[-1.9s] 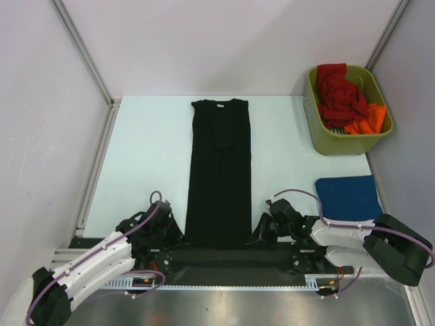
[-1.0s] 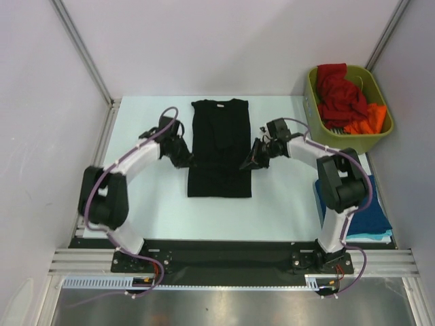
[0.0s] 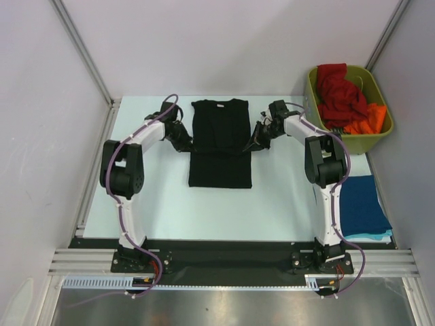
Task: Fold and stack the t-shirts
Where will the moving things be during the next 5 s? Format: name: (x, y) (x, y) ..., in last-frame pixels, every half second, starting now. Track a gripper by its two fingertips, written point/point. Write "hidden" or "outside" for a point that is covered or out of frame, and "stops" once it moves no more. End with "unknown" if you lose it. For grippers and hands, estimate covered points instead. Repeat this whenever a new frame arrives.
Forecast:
robot's left gripper: (195, 150)/(195, 150) (189, 144)/(196, 139) (193, 153)/(200, 151) (207, 161)/(213, 159) (209, 145)/(216, 143) (207, 140)/(212, 139) (205, 148)/(208, 148) (202, 137)/(204, 136) (200, 146)/(205, 145) (205, 173)/(207, 172) (197, 182)/(203, 180)
robot's right gripper: (245, 151)/(245, 151) (245, 143)/(248, 145) (249, 143)/(257, 146) (228, 158)/(236, 158) (228, 138)/(236, 139) (244, 126)/(248, 128) (243, 145)/(243, 145) (250, 136)/(250, 136) (239, 142)/(240, 142) (224, 178)/(224, 178) (255, 185)/(255, 185)

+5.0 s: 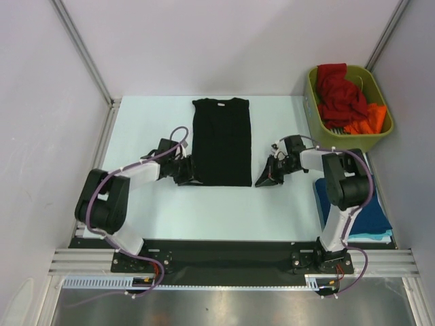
black t-shirt: (221, 143) (221, 143) (221, 143) (221, 143) (221, 143) (221, 146) (221, 164) (221, 180) (222, 167) (222, 161) (222, 157)
robot's left gripper: (196, 183)/(202, 181) (188, 194)/(196, 185) (191, 193)/(194, 183) (191, 186)/(192, 178) (191, 182)/(191, 180) (191, 180)/(191, 180) (186, 198)/(186, 198) (177, 212)/(177, 212) (184, 164)/(184, 164) (192, 135)/(192, 135) (196, 129)/(196, 129)
robot's right gripper: (256, 185)/(256, 185) (245, 186)/(252, 194) (247, 178)/(251, 186) (247, 179)/(250, 187) (246, 179)/(248, 185) (249, 184)/(249, 184) (248, 202)/(248, 202) (249, 222)/(249, 222) (257, 171)/(257, 171) (254, 146)/(254, 146) (253, 141)/(253, 141)

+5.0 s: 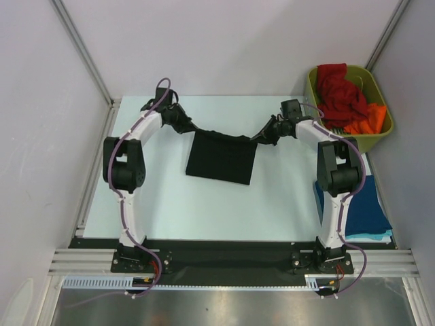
robot's left gripper: (196, 129)/(196, 129) (202, 126)/(203, 126) (189, 110)/(196, 105) (219, 122)/(221, 120) (214, 124)/(217, 120) (196, 115)/(207, 111) (216, 189)/(226, 181) (233, 187)/(236, 174) (244, 183)/(245, 169) (245, 183)/(247, 170) (247, 177)/(247, 175)
robot's right gripper: (253, 140)/(253, 140) (257, 140)/(257, 140) (263, 117)/(271, 123) (242, 137)/(242, 137) (254, 134)/(255, 135) (259, 121)/(266, 125) (267, 149)/(285, 159) (267, 155)/(283, 165) (266, 158)/(283, 168) (267, 152)/(283, 162) (264, 148)/(278, 160)

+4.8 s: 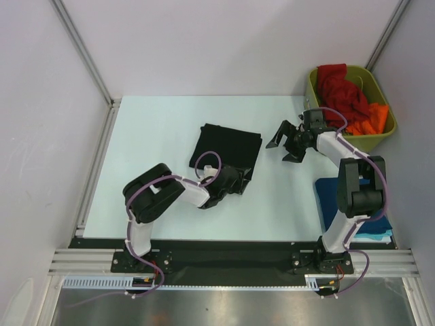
black t-shirt: (226, 152) (224, 151) (222, 151) (219, 152) (232, 155) (270, 167) (308, 176) (328, 175) (335, 178) (341, 182) (345, 186)
robot's left gripper: (247, 180)/(249, 169) (244, 177)/(244, 176) (240, 168)/(240, 167) (238, 165)/(238, 164) (232, 182)/(233, 174) (202, 180)/(205, 175) (209, 186)/(213, 182) (215, 181)/(219, 178) (216, 181)/(220, 178) (217, 183)/(221, 180) (219, 185)/(223, 182)
robot's right gripper: (267, 147)/(282, 159) (258, 149)/(270, 161) (248, 146)/(257, 159) (243, 143)/(250, 156) (252, 152)/(252, 152) (297, 163)/(297, 163) (337, 168)/(337, 168) (357, 160)/(357, 160) (368, 168)/(368, 168) (373, 175)/(373, 175) (378, 185)/(378, 185)

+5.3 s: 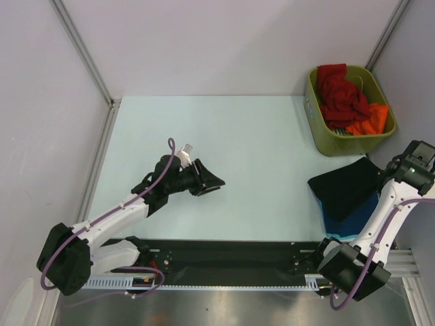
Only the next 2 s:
black t-shirt: (347, 187) (350, 192) (350, 199) (349, 206) (349, 208)
robot's right gripper: (382, 188)/(382, 188) (388, 192)/(388, 192) (387, 204)/(387, 204) (386, 201)/(392, 227) (318, 161)/(335, 180)

